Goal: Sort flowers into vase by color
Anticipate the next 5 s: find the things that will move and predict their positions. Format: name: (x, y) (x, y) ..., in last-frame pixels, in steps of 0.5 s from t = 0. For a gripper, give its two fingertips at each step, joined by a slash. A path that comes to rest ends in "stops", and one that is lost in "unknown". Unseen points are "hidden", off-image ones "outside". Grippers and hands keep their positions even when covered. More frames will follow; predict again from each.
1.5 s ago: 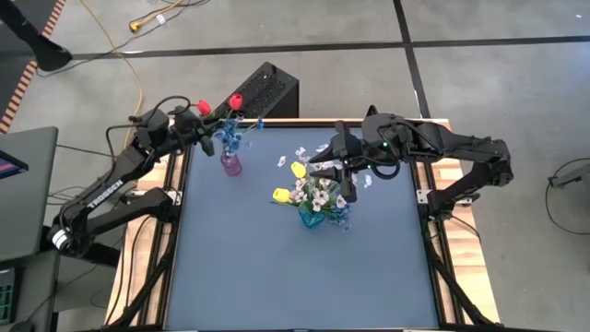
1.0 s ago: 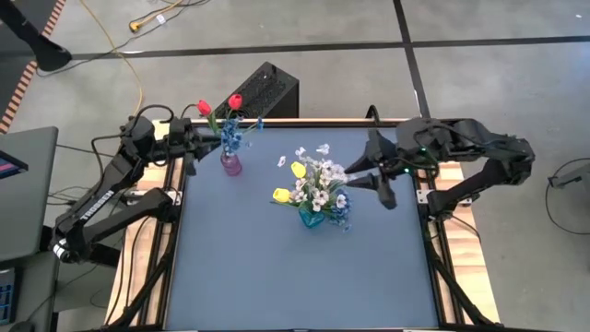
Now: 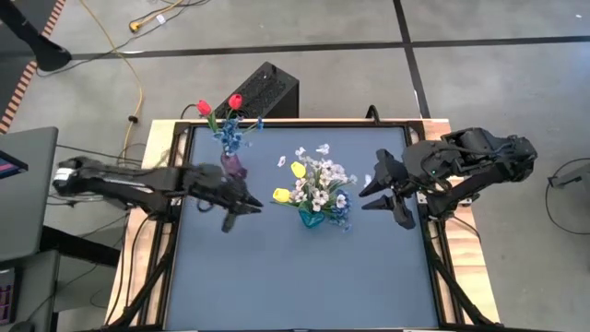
blue flower bunch: (332, 210) (332, 210) (332, 210) (332, 210) (331, 209) (331, 208) (329, 205) (320, 184) (320, 137) (322, 84) (348, 94)
robot's left gripper: (262, 207)/(261, 211) (274, 208)/(274, 211) (280, 202)/(279, 206) (277, 201)/(277, 204) (282, 192)/(282, 199) (275, 199)/(274, 206) (271, 206)/(271, 207) (267, 188)/(267, 188) (268, 161)/(268, 161) (261, 116)/(261, 116) (274, 128)/(274, 128)
robot's right gripper: (362, 208)/(360, 196) (367, 217)/(365, 205) (370, 221)/(368, 209) (369, 218)/(368, 205) (369, 218)/(368, 205) (369, 218)/(368, 205) (370, 221)/(369, 208) (372, 223)/(370, 210) (370, 221)/(368, 207) (364, 208)/(364, 195) (331, 159)/(335, 146)

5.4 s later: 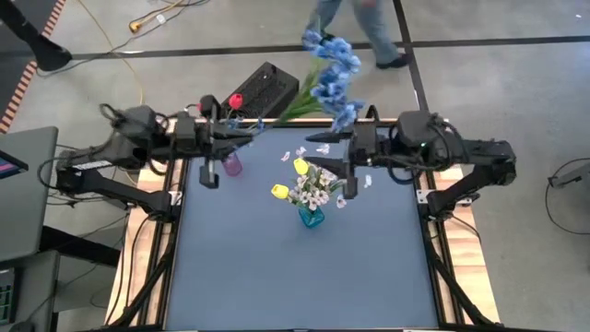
blue flower bunch: (318, 92) (309, 103) (306, 100) (301, 98) (276, 112) (252, 130) (247, 133) (230, 125) (200, 115) (176, 111) (179, 122)
robot's left gripper: (252, 136)/(252, 136) (267, 156)/(267, 156) (270, 154)/(270, 154) (269, 160)/(269, 163) (271, 153)/(269, 171) (275, 153)/(274, 172) (276, 161)/(276, 168) (270, 163)/(270, 163) (225, 135)/(225, 136) (201, 128)/(201, 128) (205, 138)/(205, 138)
robot's right gripper: (306, 159)/(307, 141) (276, 155)/(278, 137) (270, 154)/(270, 143) (272, 146)/(272, 145) (276, 161)/(276, 160) (270, 173)/(270, 172) (270, 175)/(270, 173) (276, 175)/(277, 163) (297, 169)/(298, 154) (299, 172)/(300, 158) (303, 177)/(304, 163)

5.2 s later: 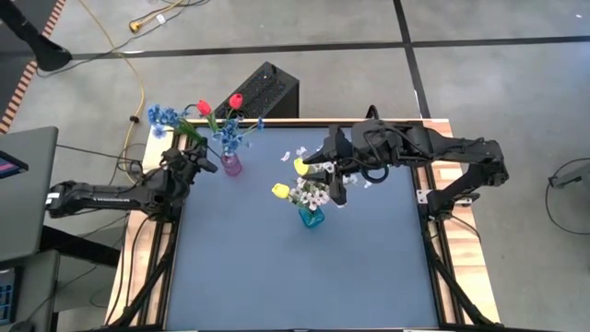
blue flower bunch: (180, 126) (180, 121) (188, 122) (202, 128) (211, 130) (216, 129) (218, 131) (215, 134) stops
robot's left gripper: (206, 138)/(206, 138) (207, 132)/(207, 132) (212, 134)/(212, 134) (220, 139)/(220, 139) (226, 144)/(226, 144) (227, 145)/(228, 145) (227, 144)/(231, 146) (223, 150)/(227, 153) (220, 152)/(223, 154) (220, 168)/(221, 171) (228, 193)/(228, 196)
robot's right gripper: (303, 178)/(304, 164) (303, 176)/(304, 162) (301, 174)/(302, 161) (301, 174)/(302, 160) (301, 174)/(302, 160) (301, 174)/(303, 161) (301, 175)/(303, 161) (302, 175)/(304, 162) (303, 178)/(304, 165) (318, 190)/(318, 176) (355, 215)/(352, 204)

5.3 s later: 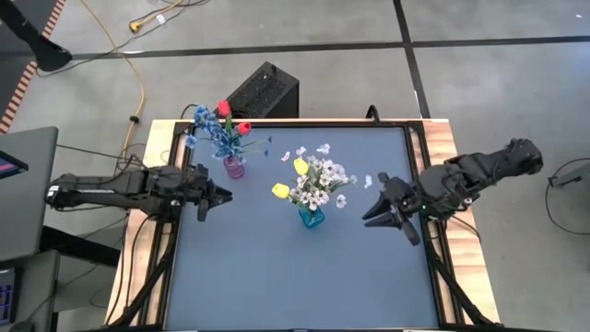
robot's left gripper: (232, 195)/(232, 199) (237, 190)/(238, 194) (235, 177)/(237, 181) (235, 177)/(236, 181) (228, 182)/(228, 183) (229, 179)/(229, 179) stops
robot's right gripper: (365, 225)/(362, 218) (367, 229)/(367, 228) (369, 206)/(369, 206) (368, 190)/(368, 190) (371, 187)/(371, 187) stops

